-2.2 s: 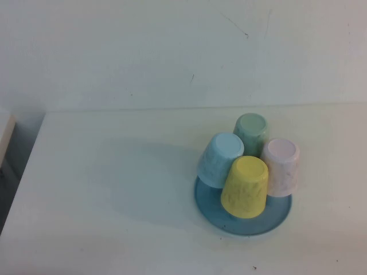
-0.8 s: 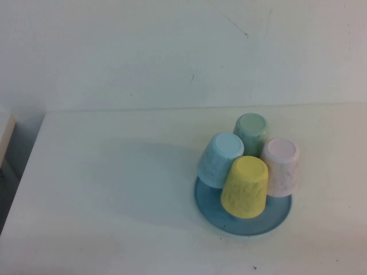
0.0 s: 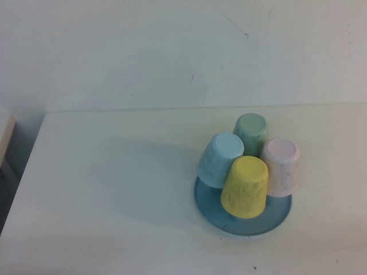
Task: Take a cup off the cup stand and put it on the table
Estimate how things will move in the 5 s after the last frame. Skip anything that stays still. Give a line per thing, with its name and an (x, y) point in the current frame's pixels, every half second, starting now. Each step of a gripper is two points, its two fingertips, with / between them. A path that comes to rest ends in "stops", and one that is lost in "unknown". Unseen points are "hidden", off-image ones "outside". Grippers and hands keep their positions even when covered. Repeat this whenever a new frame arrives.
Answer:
pink cup: (280, 167) (280, 167) (280, 167) (280, 167) (280, 167) (280, 167) (280, 167) (285, 152) (289, 137) (296, 125) (313, 135)
robot's right gripper: outside outside outside outside (332, 159)/(334, 156) (286, 149)/(300, 126) (275, 161)/(289, 138) (276, 173)/(290, 150) (274, 174)/(287, 154) (302, 124)/(321, 98) (319, 166)/(336, 147)

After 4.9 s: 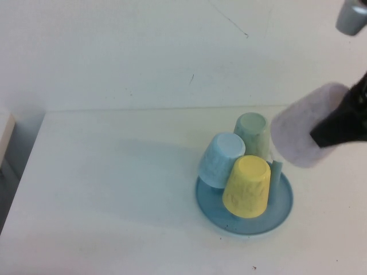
pink cup: (310, 125) (325, 175) (322, 156) (282, 146) (282, 142) (283, 142) (283, 141) (282, 141) (282, 140) (282, 140) (284, 136)
robot's left gripper: outside outside outside outside outside (8, 264)/(8, 264) (44, 260)/(44, 260) (137, 215)/(137, 215) (175, 155)/(184, 175) (244, 136)/(253, 155) (286, 139)/(292, 153)
robot's right gripper: (316, 136)/(335, 114) (334, 178)/(344, 182) (329, 150)/(333, 169) (291, 134)/(289, 165) (293, 127)/(288, 163) (292, 127)/(288, 163) (292, 129)/(289, 160) (292, 129)/(289, 159) (292, 129)/(289, 159) stops

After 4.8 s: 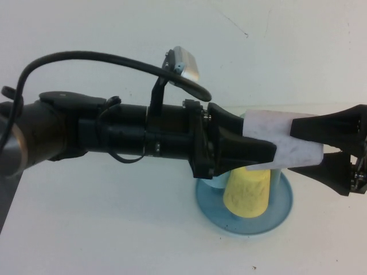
pink cup: (282, 139) (287, 131) (278, 131) (268, 131) (240, 139) (135, 180) (129, 198) (142, 207) (144, 209) (146, 208) (147, 207)
robot's left gripper: (264, 135)/(271, 151) (292, 149)/(292, 151) (292, 149)/(292, 151) (294, 149)/(295, 150) (246, 151)/(246, 152) (141, 199)/(142, 200) (144, 227)/(145, 228) (149, 226)/(150, 227) (162, 206)/(172, 219) (174, 169)/(174, 169) (135, 221)/(135, 221)
robot's right gripper: (292, 130)/(289, 158) (294, 123)/(289, 151) (294, 124)/(290, 145) (292, 131)/(290, 149) (315, 116)/(312, 134) (323, 171)/(327, 166) (323, 182)/(328, 174) (323, 184)/(328, 176) (323, 183)/(328, 176) (324, 176)/(328, 171) (353, 154)/(353, 154)

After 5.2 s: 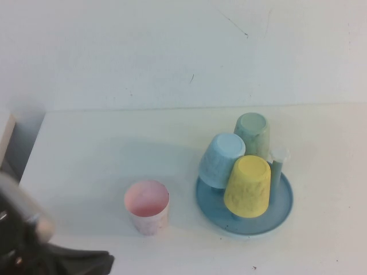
robot's left gripper: (114, 259)/(115, 259) (84, 246)/(85, 246) outside outside stops

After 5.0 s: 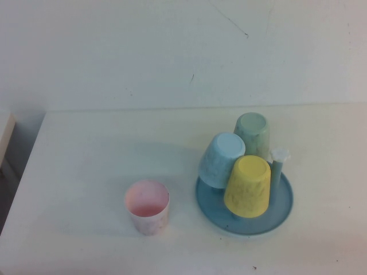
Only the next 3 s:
robot's left gripper: outside (41, 267)/(41, 267) outside outside stops

